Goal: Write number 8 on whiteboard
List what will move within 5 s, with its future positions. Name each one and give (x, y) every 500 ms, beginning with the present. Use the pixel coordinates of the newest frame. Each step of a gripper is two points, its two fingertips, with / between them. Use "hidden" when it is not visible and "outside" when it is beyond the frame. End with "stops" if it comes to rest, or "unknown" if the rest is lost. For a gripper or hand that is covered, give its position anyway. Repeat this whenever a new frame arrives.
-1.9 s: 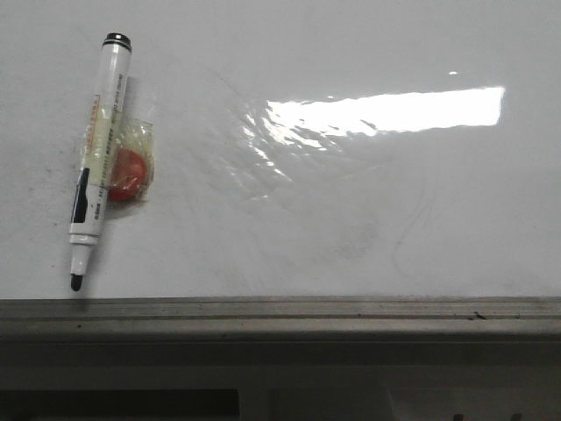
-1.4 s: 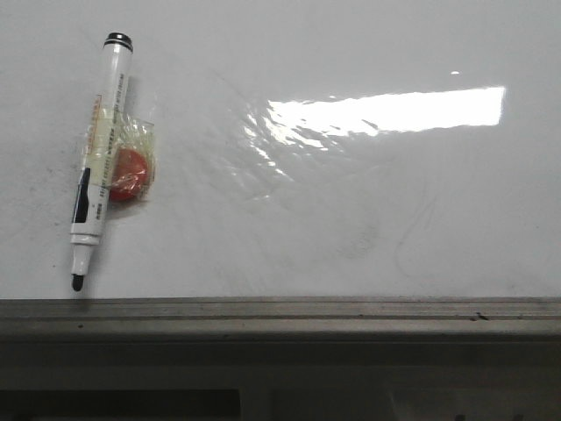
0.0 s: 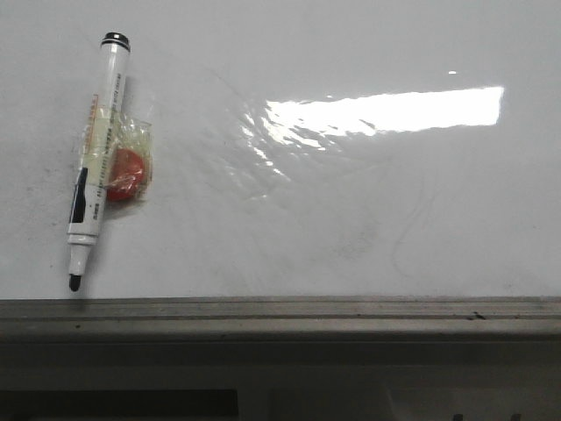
white marker with taped red magnet: (101, 160) (101, 160) (101, 160) (101, 160) (101, 160) (101, 160) (101, 160) (101, 160) (109, 159) (159, 149) (240, 75)
left gripper: outside outside outside outside outside outside (61, 155)/(22, 151) (109, 195)/(58, 175) (134, 228)/(98, 212) (145, 229)/(127, 218) (211, 169)/(193, 140)

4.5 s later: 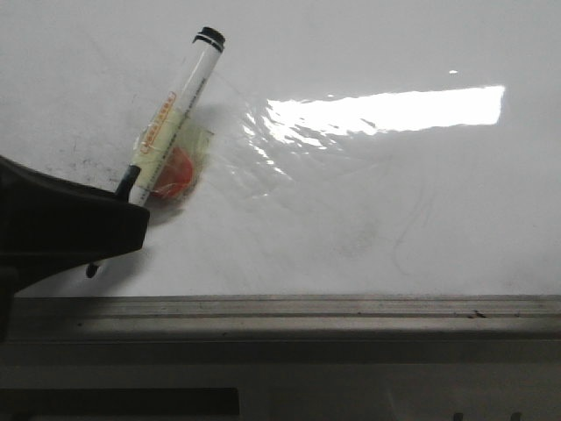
white marker with taped red magnet: (159, 149) (240, 75) (239, 87) (239, 98) (237, 101) (258, 22) (274, 39) (262, 91) (279, 27) (265, 3) (198, 28)
left gripper: (145, 229)/(127, 218) (211, 169)/(193, 140) (211, 182)/(193, 149) (211, 194)/(193, 158) (158, 128)/(122, 81) outside outside outside outside outside (169, 133)/(122, 88)
right gripper: outside (545, 83)/(559, 92) (404, 67)/(431, 77) (262, 51)/(302, 61) (234, 48)/(277, 61) outside (280, 3)/(314, 9) (255, 44)/(291, 51) outside outside outside

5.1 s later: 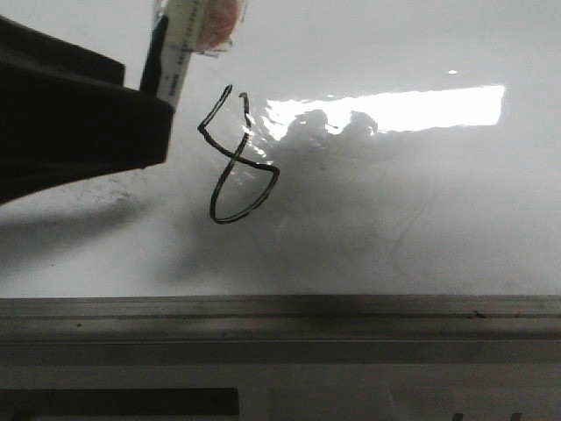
white marker with taped red magnet: (182, 35) (158, 35) (128, 68) (99, 101) (85, 107) (83, 114) (85, 115) (82, 114) stops
left gripper: (169, 133)/(122, 88) (199, 118)/(178, 101) (165, 150)/(142, 140) (131, 182)/(105, 180) (122, 172)/(99, 180) (140, 148)/(91, 176) (137, 215)/(62, 246) outside outside outside outside
right gripper: outside outside outside (175, 0)/(263, 5) (180, 4)/(274, 18) (182, 8)/(280, 26) (177, 4)/(273, 19) (163, 0)/(256, 8) outside outside outside

